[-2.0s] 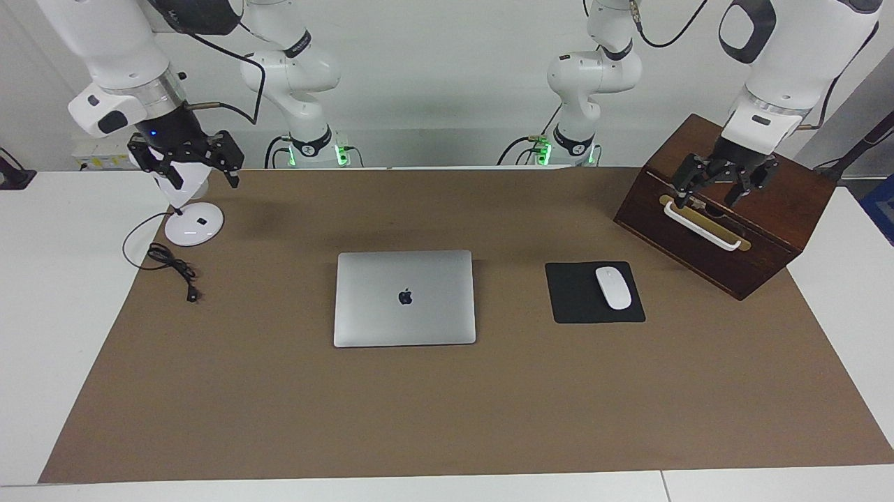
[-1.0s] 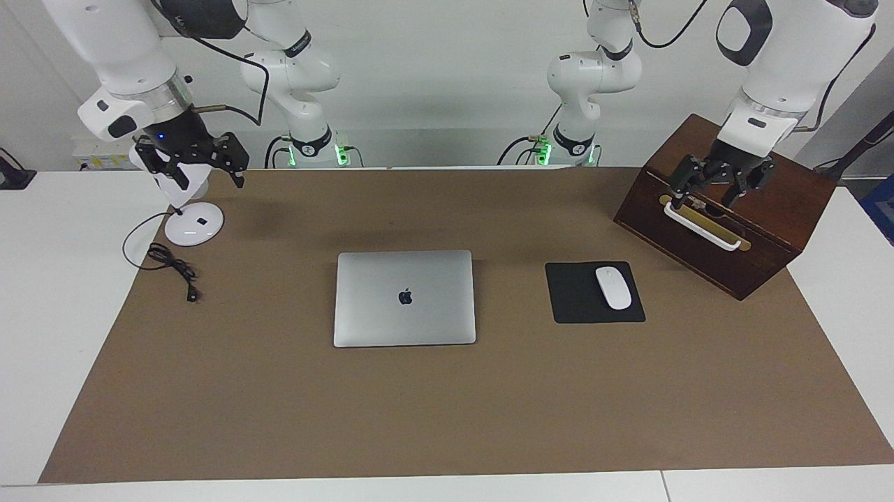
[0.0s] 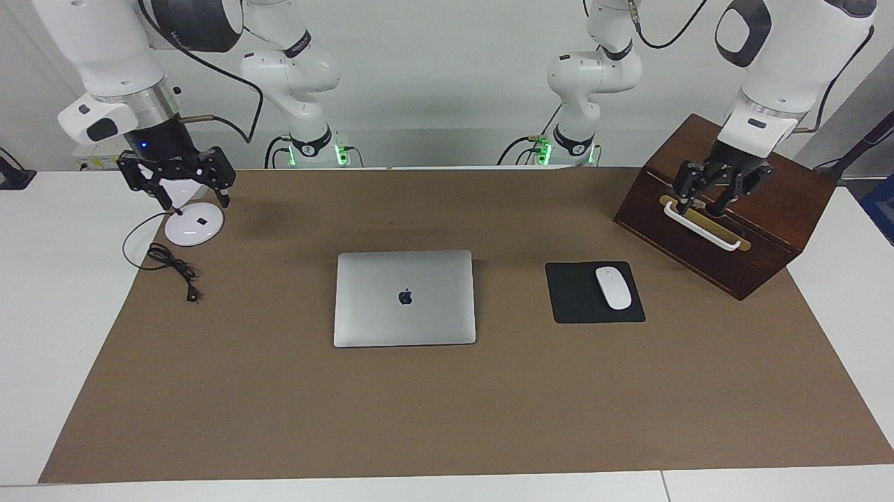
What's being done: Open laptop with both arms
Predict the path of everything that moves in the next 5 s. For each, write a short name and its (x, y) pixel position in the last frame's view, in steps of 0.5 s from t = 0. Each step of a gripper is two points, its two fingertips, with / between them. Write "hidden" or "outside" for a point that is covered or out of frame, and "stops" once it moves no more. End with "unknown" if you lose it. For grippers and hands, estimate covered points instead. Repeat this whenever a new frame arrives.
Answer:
robot's left gripper: (683, 208)/(722, 206) (701, 215)/(701, 215) (643, 239)/(644, 239) (584, 234)/(584, 234) (543, 232)/(544, 232) (517, 244)/(517, 244) (501, 250)/(501, 250) (489, 253)/(490, 253) (475, 262)/(475, 263) (468, 269)/(468, 269) (465, 274)/(465, 274)
robot's right gripper: (171, 204)/(225, 202) (152, 242)/(207, 240) (150, 287)/(192, 284) (172, 335)/(218, 325) (237, 345)/(271, 338) (291, 334)/(313, 333) (332, 301)/(348, 299) (332, 290)/(348, 289) (329, 270)/(346, 266) (343, 251)/(358, 251) (356, 244)/(371, 244)

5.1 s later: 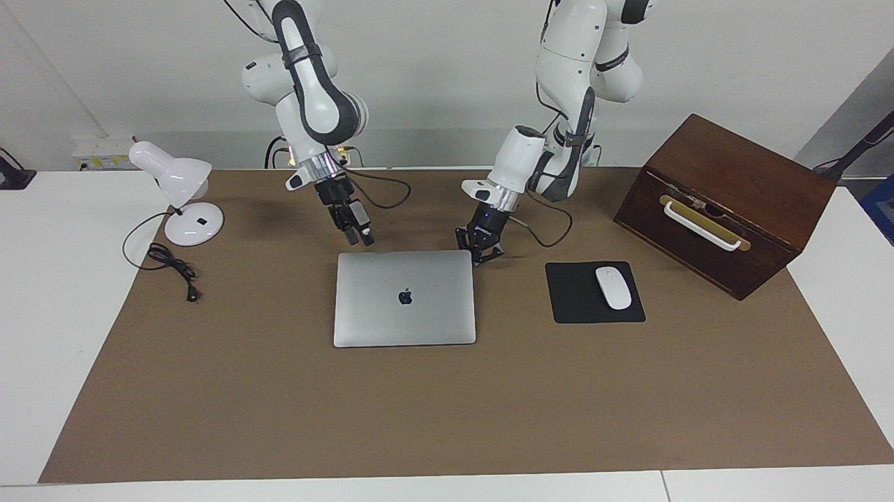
robot's right gripper: (356, 244)/(371, 244) (358, 254)/(372, 255) (352, 268)/(366, 272) (360, 273)/(374, 273) (362, 290)/(376, 287) (356, 309)/(372, 307) (354, 320)/(370, 317) (353, 323)/(369, 320) (358, 319)/(375, 316) (416, 279)/(440, 267) (350, 299)/(391, 272)

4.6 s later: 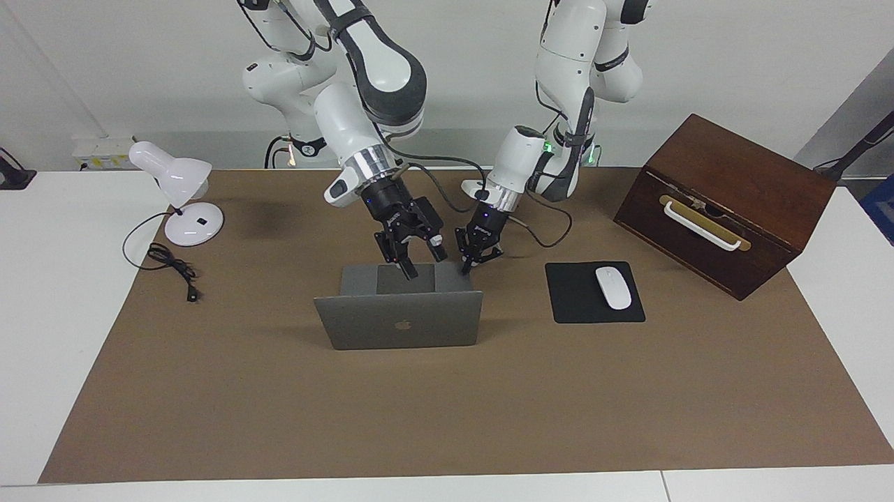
robot's left gripper: (465, 274)/(465, 275) (471, 278)/(471, 278) (487, 275)/(487, 275) (518, 269)/(519, 269) (574, 265)/(574, 266) (642, 222)/(642, 222) (680, 209)/(702, 209) (676, 201)/(721, 198) (678, 187)/(723, 185) stops
robot's right gripper: (413, 277)/(441, 259) (321, 316)/(366, 289) (245, 308)/(292, 287) (204, 252)/(256, 240) (175, 178)/(226, 173) (180, 151)/(232, 151) (186, 156)/(238, 155) (189, 166)/(241, 166) (186, 171)/(238, 169) (187, 174)/(238, 173) (184, 186)/(236, 183)

